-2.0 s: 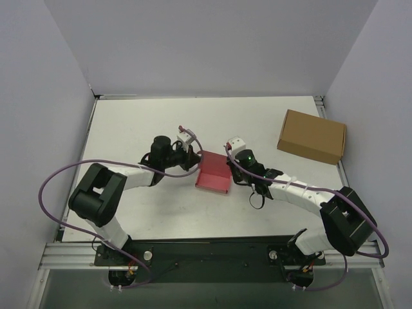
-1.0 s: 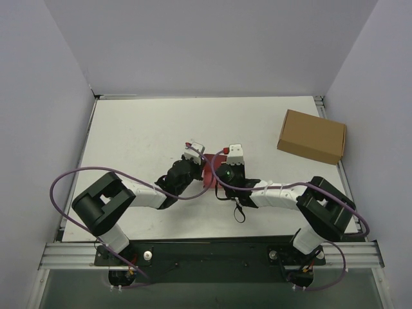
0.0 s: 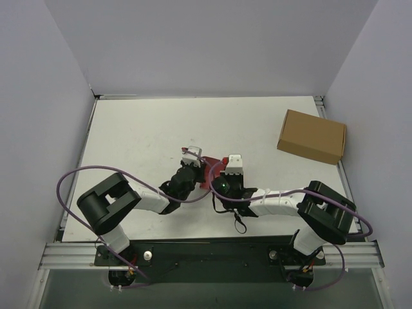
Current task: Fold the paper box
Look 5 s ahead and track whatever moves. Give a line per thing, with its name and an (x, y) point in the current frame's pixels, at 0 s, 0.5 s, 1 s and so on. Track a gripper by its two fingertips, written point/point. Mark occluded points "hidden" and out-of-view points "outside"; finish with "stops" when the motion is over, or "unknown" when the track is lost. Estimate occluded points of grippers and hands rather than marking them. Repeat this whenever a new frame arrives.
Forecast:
pink paper box: (213, 174) (215, 173) (217, 172) (220, 173) (223, 179) (226, 181) (227, 182) (227, 181) (227, 178) (226, 175) (226, 174)
robot's left gripper: (205, 163)/(205, 163) (204, 171)/(204, 171) (205, 174)/(205, 174) (203, 173)/(203, 173) (206, 178)/(206, 178) (210, 182)/(210, 182) (211, 182)/(211, 182) (211, 182)/(211, 182) (212, 177)/(212, 177) (209, 169)/(209, 169) (210, 167)/(210, 167)
robot's right gripper: (232, 173)/(236, 173) (233, 180)/(236, 180) (234, 183)/(238, 183) (235, 186)/(255, 188) (255, 169)/(270, 178) (243, 159)/(257, 167) (231, 152)/(245, 156) (225, 161)/(239, 163) (226, 160)/(238, 163) (230, 162)/(238, 165) (232, 162)/(239, 166)

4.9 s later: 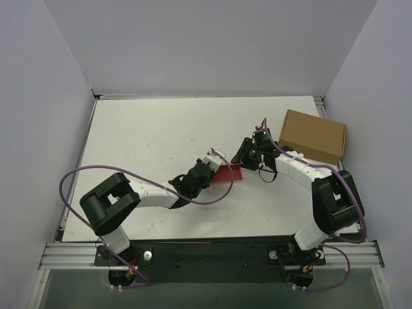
robot's left gripper: (210, 167)/(210, 167) (211, 165)/(211, 165) (212, 165)/(212, 165) (213, 165)/(213, 165) (215, 165)/(215, 165) (215, 166)/(215, 166) (211, 179)/(215, 183) (205, 180)/(217, 191) (194, 175)/(207, 179) (195, 180)/(208, 179) (194, 176)/(206, 174)
robot's right gripper: (232, 162)/(239, 166) (232, 161)/(239, 165) (232, 161)/(239, 165) (233, 162)/(240, 165) (235, 163)/(242, 166) (236, 164)/(243, 167) (234, 169)/(240, 171) (233, 171)/(238, 173) stops

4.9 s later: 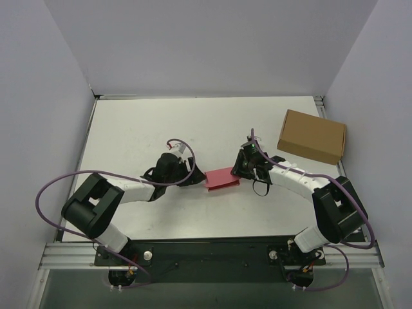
robot's left gripper: (193, 178)/(205, 176) (199, 178)/(210, 176) (207, 175)/(213, 175) (210, 174)/(214, 175) (202, 173)/(212, 175) (197, 177)/(207, 179) (203, 181)/(210, 183) (207, 183)/(210, 184) (202, 176)/(211, 178) (202, 184)/(209, 186) (205, 182)/(210, 184)
robot's right gripper: (232, 173)/(237, 174) (232, 173)/(237, 175) (234, 179)/(246, 181) (235, 183)/(244, 186) (236, 184)/(239, 186) (236, 184)/(239, 186) (236, 184)/(240, 185) (237, 184)/(240, 186) (237, 184)/(241, 185) (238, 184)/(241, 186) (238, 187)/(250, 190)

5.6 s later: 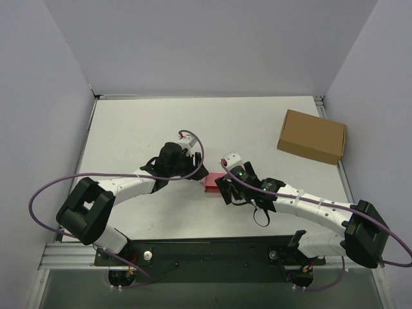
robot's left gripper: (198, 170)/(208, 173) (199, 172)/(208, 174) (200, 175)/(209, 177) (200, 184)/(209, 185) (202, 183)/(210, 185) (203, 183)/(211, 186) (191, 177)/(206, 181) (192, 188)/(206, 187) (193, 181)/(206, 178) (199, 178)/(208, 176) (205, 183)/(214, 182)
robot's right gripper: (226, 192)/(246, 181) (221, 189)/(239, 176) (234, 174)/(252, 174) (235, 186)/(252, 190) (235, 174)/(253, 177) (228, 187)/(243, 188) (228, 185)/(235, 186) stops

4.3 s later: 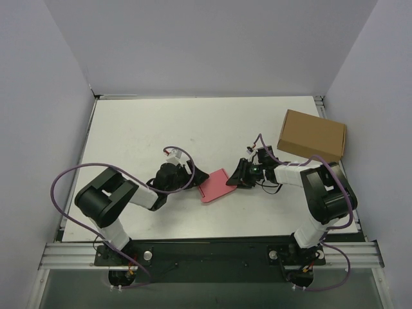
pink paper box: (216, 186) (217, 188) (217, 191) (216, 197) (215, 198) (215, 199) (217, 199) (219, 195) (218, 200) stops
robot's left gripper: (197, 178)/(208, 175) (202, 181)/(211, 180) (205, 185)/(214, 184) (204, 190)/(214, 189) (199, 194)/(209, 193) (201, 196)/(211, 195) (209, 201)/(212, 200) (211, 195)/(213, 194) (208, 200)/(210, 200) (206, 204)/(208, 204) (201, 180)/(210, 186)
robot's right gripper: (227, 184)/(232, 187) (228, 184)/(232, 186) (228, 184)/(232, 187) (227, 187)/(230, 190) (226, 190)/(229, 192) (226, 189)/(229, 190) (229, 189)/(231, 190) (229, 180)/(243, 180) (220, 190)/(232, 183) (220, 193)/(224, 191) (222, 191)/(225, 192)

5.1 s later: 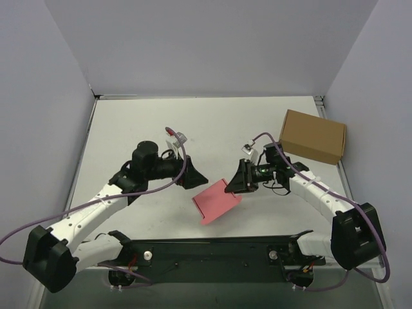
pink paper box: (216, 201) (231, 185) (228, 188) (224, 189) (223, 188) (223, 188) (221, 192) (220, 200) (220, 207) stops
robot's left gripper: (198, 172)/(208, 180) (194, 183)/(203, 206) (198, 185)/(203, 209) (206, 186)/(210, 209) (211, 192)/(213, 204) (211, 185)/(214, 193) (206, 183)/(209, 190) (208, 195)/(209, 201) (209, 201)/(208, 206) stops
robot's right gripper: (225, 190)/(229, 192) (246, 179)/(248, 185) (242, 182)/(243, 189) (237, 183)/(239, 190) (236, 182)/(238, 189) (236, 177)/(238, 183) (242, 169)/(247, 185) (232, 188)/(248, 181) (223, 202)/(235, 183) (221, 210)/(228, 193) (224, 210)/(227, 202)

